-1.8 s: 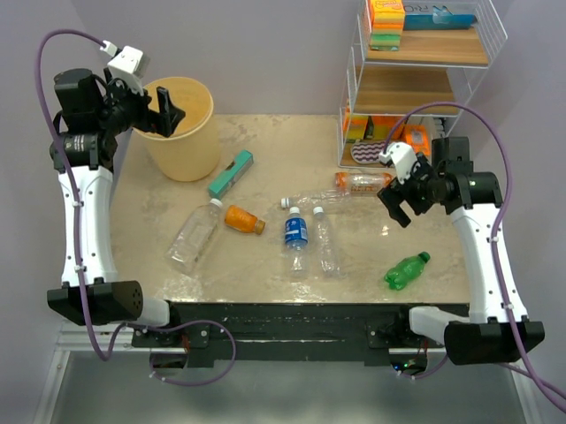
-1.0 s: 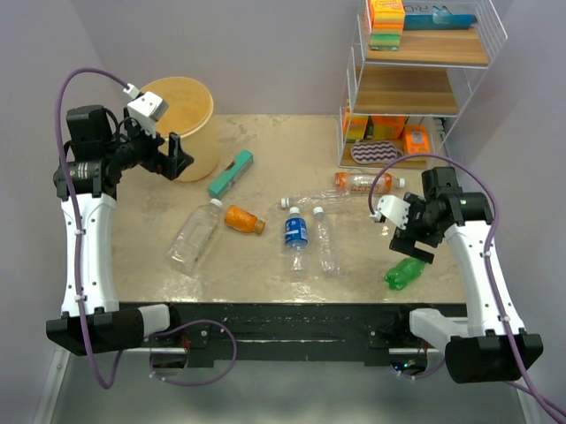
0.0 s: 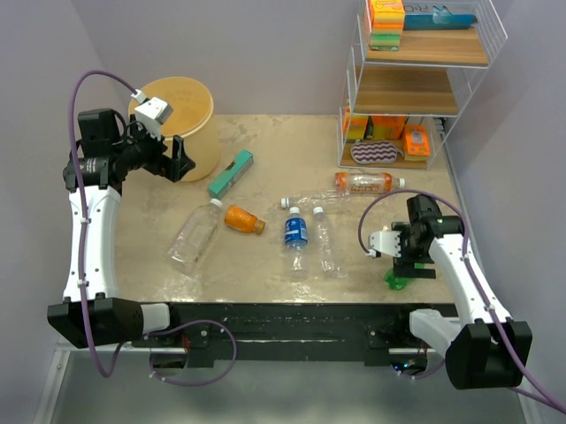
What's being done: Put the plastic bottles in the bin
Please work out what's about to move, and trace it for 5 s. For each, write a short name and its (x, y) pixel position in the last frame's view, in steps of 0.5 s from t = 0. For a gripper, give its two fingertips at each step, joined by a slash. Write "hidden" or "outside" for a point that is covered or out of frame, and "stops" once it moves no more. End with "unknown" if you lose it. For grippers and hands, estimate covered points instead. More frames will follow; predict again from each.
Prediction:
green plastic bottle: (407, 271) (407, 271) (407, 268) (407, 264) (406, 261) (404, 251) (399, 226) (387, 200) (364, 184) (347, 171) (333, 162)
robot's left gripper: (168, 148)/(195, 163) (167, 150)/(194, 164) (166, 150)/(193, 164) (166, 152)/(193, 166) (167, 156)/(194, 170) (168, 158)/(194, 172) (168, 158)/(195, 172) (177, 157)/(201, 173) (188, 155)/(208, 172) (210, 152)/(228, 170) (229, 151)/(244, 168)
robot's right gripper: (423, 272)/(420, 240) (415, 271)/(409, 240) (404, 276)/(397, 245) (395, 275)/(392, 246) (388, 270)/(388, 244) (387, 261)/(388, 242) (384, 233)/(386, 213) (368, 198)/(375, 178) (347, 177)/(356, 159) (333, 163)/(341, 146) (322, 151)/(328, 135)

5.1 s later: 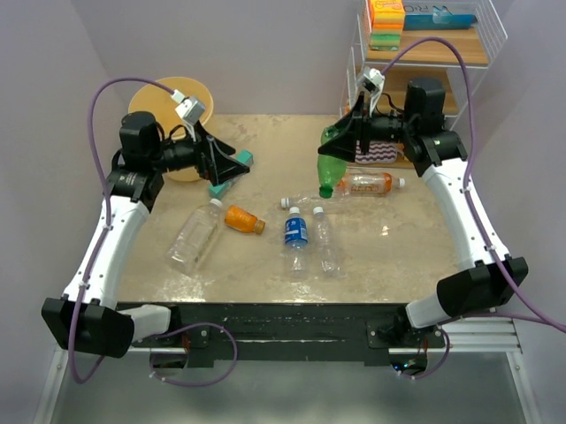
green plastic bottle: (331, 161) (317, 158) (310, 159) (309, 153) (307, 154) (306, 154) (306, 154) (302, 154) (284, 144) (243, 119) (211, 103)
robot's left gripper: (236, 151)/(249, 167) (266, 150)/(276, 167) (290, 149)/(296, 166) (303, 149)/(307, 169) (309, 150)/(312, 169) (312, 153)/(315, 168) (314, 156)/(316, 168) (310, 157)/(312, 170) (293, 147)/(297, 160) (253, 122)/(262, 132) (193, 89)/(208, 94)
robot's right gripper: (319, 149)/(324, 134) (305, 146)/(308, 130) (298, 147)/(300, 133) (297, 140)/(298, 125) (296, 140)/(296, 125) (296, 140)/(295, 125) (297, 142)/(296, 127) (300, 154)/(301, 128) (306, 152)/(311, 127) (322, 149)/(334, 126) (335, 157)/(355, 136)

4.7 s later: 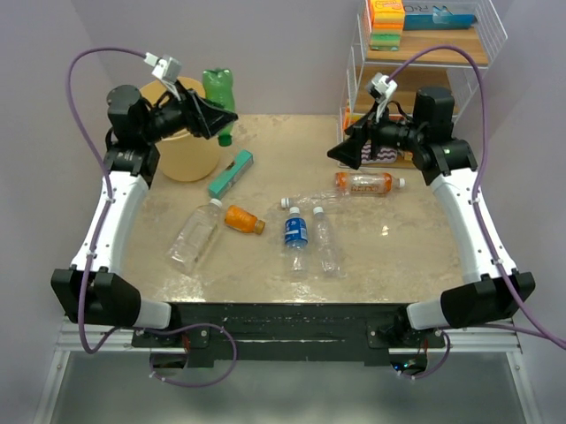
green plastic bottle: (220, 105) (202, 101) (184, 97) (170, 96) (175, 107) (180, 121) (183, 132) (181, 132) (181, 132) hidden (181, 132)
robot's left gripper: (224, 106)/(236, 114) (179, 79)/(197, 82) (161, 81)/(181, 80) (163, 100)/(182, 99) (165, 109)/(184, 109) (164, 111)/(185, 110) (156, 103)/(185, 103) (147, 90)/(179, 92) (146, 96)/(179, 111) (192, 132)/(213, 159) (227, 152)/(238, 184)
robot's right gripper: (328, 152)/(345, 131) (338, 164)/(359, 143) (339, 167)/(360, 147) (339, 171)/(360, 150) (339, 174)/(360, 154) (340, 175)/(361, 155) (342, 177)/(363, 156) (343, 181)/(364, 160) (343, 183)/(365, 161) (343, 188)/(364, 167) (347, 203)/(368, 182)

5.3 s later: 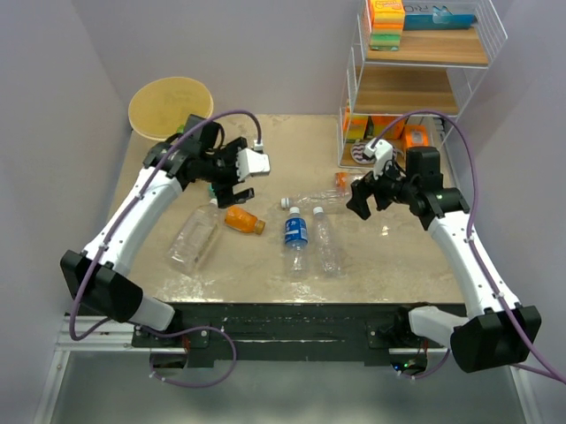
small orange bottle: (244, 220) (244, 220) (245, 220) (246, 221) (249, 222) (249, 223) (251, 208) (255, 171) (250, 120) (230, 76) (200, 58)
robot's left gripper: (241, 167)/(246, 201) (246, 190)/(244, 219) (247, 196)/(242, 223) (246, 201)/(240, 227) (246, 207)/(241, 232) (243, 213)/(241, 231) (241, 201)/(245, 221) (241, 167)/(255, 185) (233, 120)/(254, 136) (210, 77)/(236, 91) (179, 63)/(206, 72)
robot's right gripper: (347, 204)/(369, 184) (350, 203)/(373, 183) (351, 204)/(374, 185) (352, 204)/(374, 184) (352, 205)/(375, 186) (353, 206)/(376, 187) (353, 219)/(375, 200) (356, 209)/(381, 188) stops

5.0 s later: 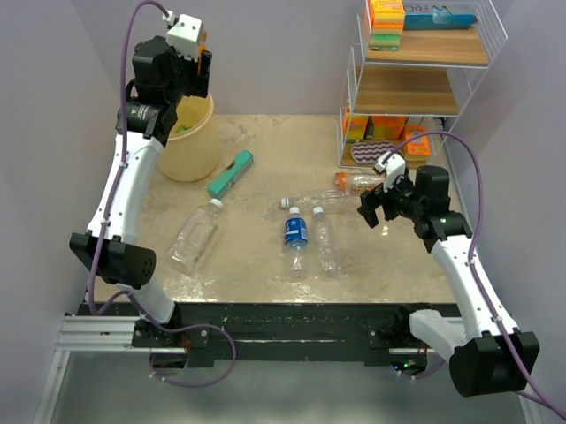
small orange bottle: (200, 58) (174, 61) (170, 80) (169, 97) (172, 106) (171, 113) (169, 128) stops
robot's left gripper: (179, 63)/(206, 72) (154, 67)/(180, 71) (148, 88)/(172, 90) (158, 114)/(179, 113) (159, 119)/(180, 118) (159, 119)/(181, 119) (153, 114)/(181, 115) (144, 99)/(176, 100) (138, 87)/(173, 94) (163, 129)/(193, 143) (172, 148)/(199, 164)
robot's right gripper: (358, 209)/(383, 190) (358, 209)/(383, 190) (358, 209)/(383, 191) (360, 209)/(384, 191) (360, 209)/(384, 191) (360, 209)/(385, 191) (360, 209)/(385, 191) (360, 209)/(385, 191) (361, 209)/(386, 192) (368, 193)/(394, 175) (378, 182)/(399, 158)

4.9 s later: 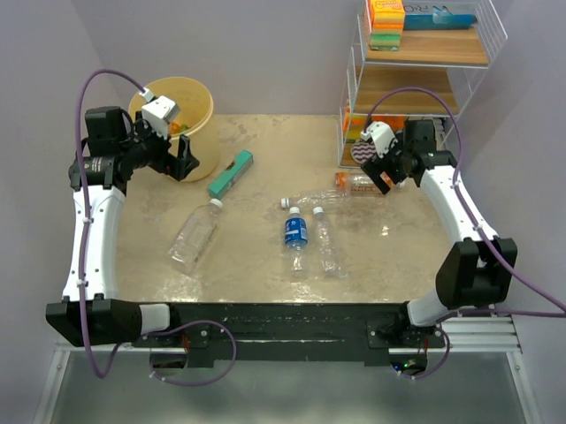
clear bottle with orange label: (368, 183) (368, 183) (368, 183) (368, 183) (368, 183) (368, 184) (367, 186) (367, 188) (369, 179) (365, 164) (354, 151)
robot's left gripper: (171, 145)/(198, 161) (174, 154)/(200, 171) (175, 162)/(201, 177) (175, 163)/(201, 178) (173, 160)/(199, 175) (173, 160)/(199, 175) (172, 160)/(199, 175) (173, 162)/(199, 177) (171, 163)/(198, 179) (178, 159)/(204, 175) (194, 146)/(215, 161)
robot's right gripper: (376, 183)/(398, 161) (382, 188)/(395, 161) (384, 195)/(392, 169) (382, 197)/(388, 172) (377, 197)/(382, 172) (376, 201)/(379, 176) (374, 204)/(377, 181) (375, 204)/(378, 187) (379, 193)/(384, 174) (375, 179)/(381, 159) (344, 170)/(351, 150)

